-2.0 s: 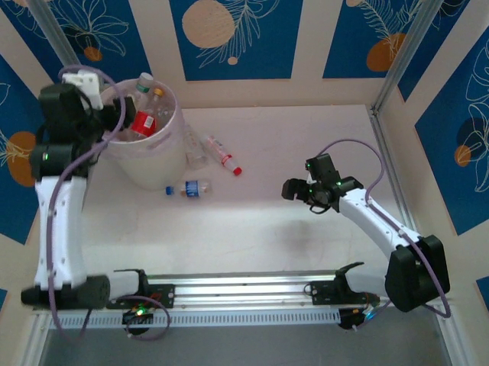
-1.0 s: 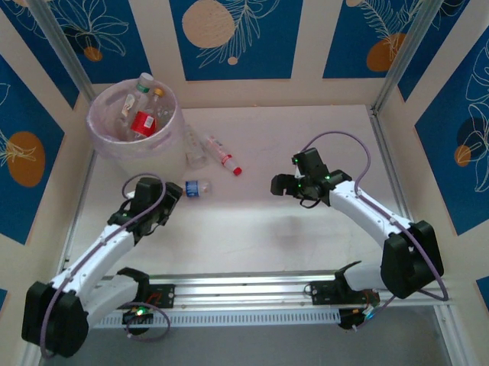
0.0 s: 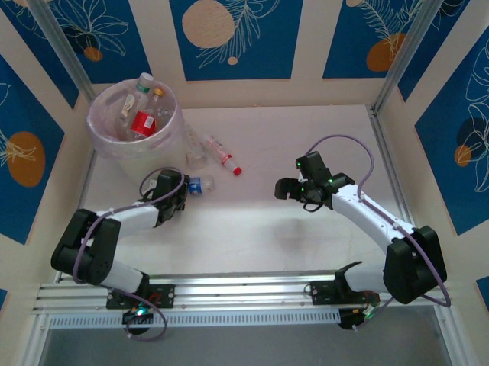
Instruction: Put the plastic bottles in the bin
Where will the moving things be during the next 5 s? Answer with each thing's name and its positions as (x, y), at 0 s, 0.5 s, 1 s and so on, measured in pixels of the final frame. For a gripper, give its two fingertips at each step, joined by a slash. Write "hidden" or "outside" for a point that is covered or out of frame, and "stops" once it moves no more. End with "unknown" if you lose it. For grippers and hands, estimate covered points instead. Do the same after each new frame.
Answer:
small bottle with blue label: (193, 185) (189, 198) (190, 215) (186, 228) (179, 218) (159, 178) (139, 137) (122, 108) (120, 119) (116, 124) (116, 125)
robot's left gripper: (182, 197)/(185, 181) (178, 207)/(181, 194) (173, 222)/(180, 209) (176, 231)/(185, 216) (174, 215)/(184, 203) (147, 123)/(164, 116) (119, 70)/(137, 68) (117, 94)/(132, 92) (115, 112)/(132, 109) (102, 99)/(126, 95) (117, 95)/(138, 92)
robot's right gripper: (282, 191)/(305, 194) (282, 191)/(306, 194) (281, 192)/(304, 195) (281, 192)/(305, 195) (281, 192)/(305, 195) (280, 193)/(303, 195) (286, 188)/(310, 191) (292, 192)/(316, 196) stops

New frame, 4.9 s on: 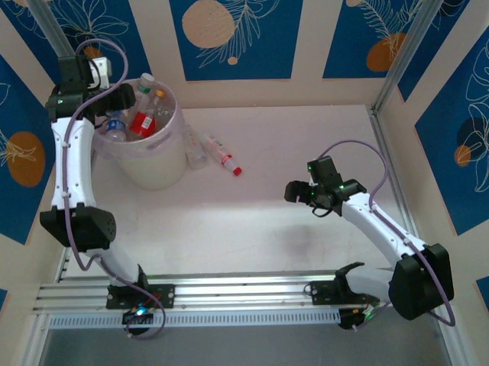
robot's left gripper: (110, 99)/(130, 95) (161, 107)/(181, 107) (216, 159)/(232, 154) (218, 163)/(236, 154) (215, 165)/(231, 157) (214, 175)/(225, 170) (214, 191)/(224, 189) (214, 169)/(237, 169) (216, 155)/(237, 156) (210, 154)/(230, 155) (216, 157)/(227, 158)

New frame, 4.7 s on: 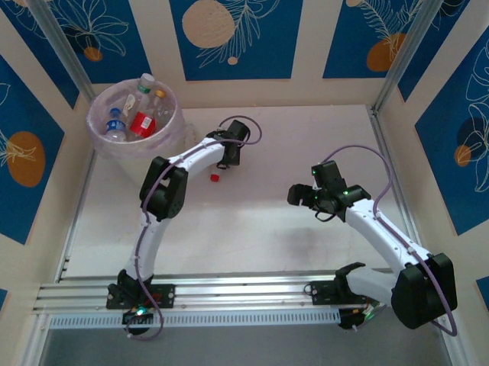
bottle with red cap: (222, 154) (228, 140) (235, 126) (157, 67) (118, 91) (121, 114) (125, 136) stops
robot's left gripper: (212, 157)/(229, 158) (218, 157)/(228, 158) (229, 130)/(240, 132) (156, 75)/(168, 74) (116, 98)/(126, 95) (121, 123)/(139, 117) (101, 99)/(119, 92) (120, 123)/(129, 119) (107, 103)/(123, 97) (164, 109)/(186, 111) (225, 133)/(247, 144)

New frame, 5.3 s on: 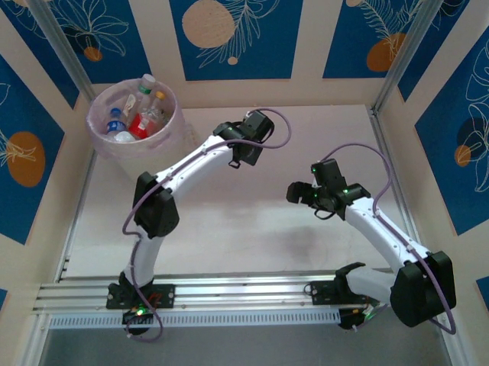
clear bottle with white cap: (193, 145) (193, 145) (193, 145) (197, 148) (212, 175) (214, 178) (214, 179) (215, 179) (215, 179) (229, 154) (179, 101)
robot's left gripper: (225, 140)/(247, 152) (199, 142)/(224, 150) (190, 149)/(213, 153) (191, 157)/(208, 159) (202, 179)/(218, 183) (201, 191)/(227, 196) (200, 170)/(226, 171) (204, 175)/(224, 176) (209, 176)/(223, 176) (228, 159)/(242, 160) (179, 82)/(196, 80)

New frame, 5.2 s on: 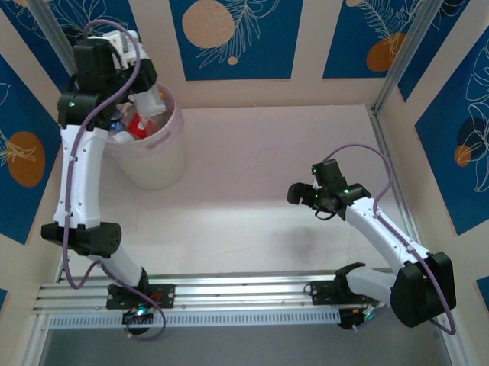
small bottle with blue label: (116, 125) (114, 124) (113, 122) (112, 121) (112, 121) (112, 121) hidden (112, 121) (112, 121) (112, 118) (112, 116)
bottle with red cap: (125, 139) (122, 138) (119, 137) (116, 136) (116, 136) (116, 136) hidden (116, 136) (116, 136) (115, 133) (115, 130)
clear bottle with white cap: (142, 78) (138, 91) (133, 105) (130, 116) (130, 116) (130, 116) hidden (130, 116) (130, 116) (128, 113) (129, 111)
robot's left gripper: (133, 73)/(150, 68) (114, 94)/(129, 88) (122, 117)/(136, 113) (101, 98)/(127, 91) (115, 109)/(127, 106) (99, 96)/(120, 90) (151, 142)/(175, 149) (151, 186)/(180, 189) (134, 186)/(162, 185) (137, 177)/(164, 176) (138, 175)/(165, 175)
robot's right gripper: (294, 196)/(317, 201) (295, 196)/(319, 202) (296, 198)/(320, 203) (296, 198)/(320, 203) (296, 199)/(320, 204) (296, 195)/(320, 200) (298, 180)/(322, 185) (312, 182)/(339, 186) (324, 185)/(352, 190) (322, 181)/(349, 184) (321, 175)/(347, 178)

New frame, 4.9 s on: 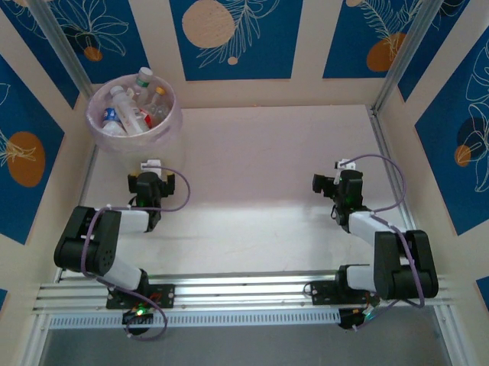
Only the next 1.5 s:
robot's right gripper: (321, 176)/(348, 179) (321, 169)/(347, 171) (324, 169)/(350, 171) (312, 173)/(336, 173)

